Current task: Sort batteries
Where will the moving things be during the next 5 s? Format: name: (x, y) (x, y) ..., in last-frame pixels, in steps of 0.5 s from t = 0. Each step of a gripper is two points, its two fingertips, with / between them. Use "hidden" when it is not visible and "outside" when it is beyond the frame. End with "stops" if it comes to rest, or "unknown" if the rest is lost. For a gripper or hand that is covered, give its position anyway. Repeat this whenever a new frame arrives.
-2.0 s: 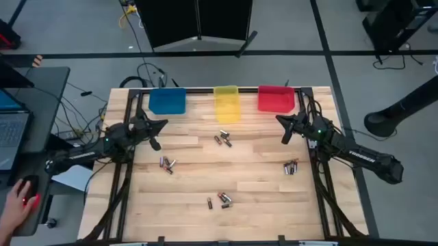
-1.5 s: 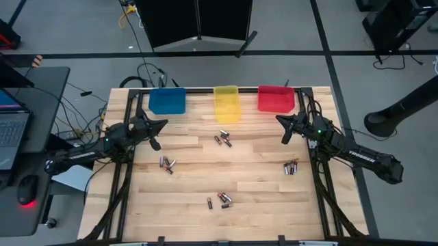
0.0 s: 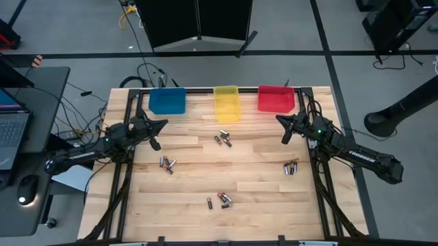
silver battery: (227, 197) (227, 197) (227, 197) (227, 197) (227, 197) (227, 197) hidden hidden hidden (231, 177) (235, 164)
black and copper battery: (222, 197) (222, 197) (222, 197) (222, 197) (222, 197) (222, 197) (222, 197) hidden hidden (224, 181) (228, 172)
robot's right gripper: (276, 117)/(276, 116) (277, 112)/(277, 112) (278, 112)/(278, 111) (267, 127)/(267, 127) (252, 147)/(252, 146) (242, 179)/(241, 176) (235, 209)/(234, 202) (230, 215)/(229, 207) (230, 214)/(229, 207) (229, 209)/(228, 202) (225, 202)/(224, 195)

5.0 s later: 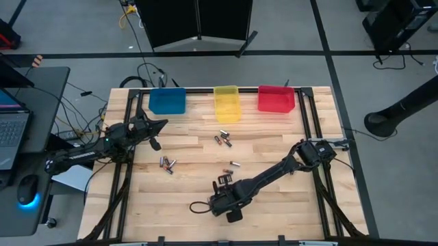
silver battery: (235, 164) (239, 151) (243, 139) (246, 126) (250, 114) hidden hidden (253, 102) stops
black and copper battery: (228, 172) (230, 163) (233, 154) (235, 148) hidden (234, 150) stops
robot's right gripper: (225, 202)/(224, 195) (218, 187)/(216, 181) (218, 182)/(217, 176) (218, 180)/(217, 178) (216, 173)/(216, 171) (234, 126)/(235, 124) (256, 96)/(258, 94) (266, 93)/(268, 92) (265, 98)/(267, 97) (268, 98)/(270, 97) (267, 98)/(272, 96)

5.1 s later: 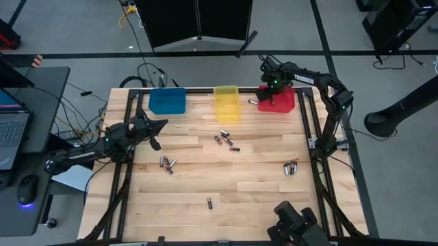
silver battery: (253, 102) hidden hidden hidden hidden hidden hidden hidden hidden hidden (203, 121)
black and copper battery: (272, 101) (276, 100) (281, 98) (285, 96) stops
robot's left gripper: (168, 121)/(168, 121) (168, 121)/(168, 121) (168, 121)/(168, 121) (168, 121)/(168, 121) (168, 121)/(168, 121) (168, 121)/(168, 121) (168, 121)/(168, 121) (168, 121)/(168, 121) (168, 121)/(168, 121) (170, 126)/(170, 127) (182, 127)/(182, 132)
robot's right gripper: (267, 97)/(272, 95) (248, 87)/(248, 87) (247, 99)/(248, 98) (247, 105)/(250, 100) (249, 105)/(251, 102) (251, 105)/(252, 103) (246, 100)/(247, 98) (240, 90)/(241, 88) (220, 106)/(221, 105) (204, 119)/(204, 117) (202, 122)/(203, 120)

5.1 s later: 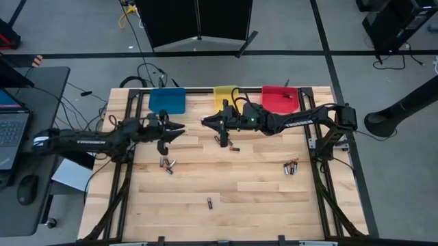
silver battery: (203, 121) (203, 124) (202, 127) hidden hidden hidden hidden hidden hidden (168, 103) hidden
robot's left gripper: (186, 126)/(186, 131) (202, 126)/(202, 132) (206, 129)/(205, 134) (207, 132)/(207, 134) (203, 129)/(203, 131) (176, 107)/(177, 109) (169, 97)/(170, 99) (169, 103)/(171, 104) (168, 100)/(172, 105) (168, 96)/(172, 101) (175, 136)/(176, 142)
robot's right gripper: (202, 123)/(202, 120) (201, 127)/(202, 125) (201, 130)/(201, 128) (201, 132)/(201, 129) (207, 125)/(207, 117) (223, 114)/(224, 113) (227, 114)/(227, 113) (227, 114)/(227, 114) (228, 114)/(228, 113) (228, 114)/(228, 114) (226, 132)/(226, 132)

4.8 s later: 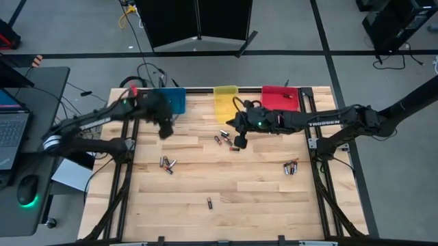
robot's left gripper: (172, 119)/(175, 125) (175, 159)/(174, 165) (172, 174)/(171, 180) (170, 174)/(170, 174) (172, 170)/(171, 176) (171, 169)/(169, 175) (172, 170)/(171, 176) (172, 176)/(171, 178) (178, 182)/(177, 185) (177, 180)/(176, 185) (172, 177)/(171, 182)
robot's right gripper: (227, 124)/(227, 124) (225, 142)/(225, 141) (225, 152)/(225, 151) (228, 157)/(228, 156) stops

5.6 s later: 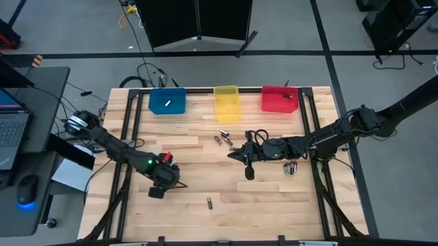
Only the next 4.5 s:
robot's left gripper: (168, 176)/(166, 182) (166, 174)/(164, 181) (165, 178)/(165, 180) (186, 169)/(186, 171) (207, 123)/(208, 124) (221, 106)/(222, 108) (219, 100)/(219, 101) (219, 94)/(219, 95) (218, 97)/(218, 99) (219, 97)/(219, 99)
robot's right gripper: (228, 157)/(228, 156) (228, 157)/(228, 156) (228, 157)/(228, 156) (228, 157)/(228, 156) (230, 152)/(230, 151) (232, 144)/(233, 143) (233, 134)/(233, 134) stops

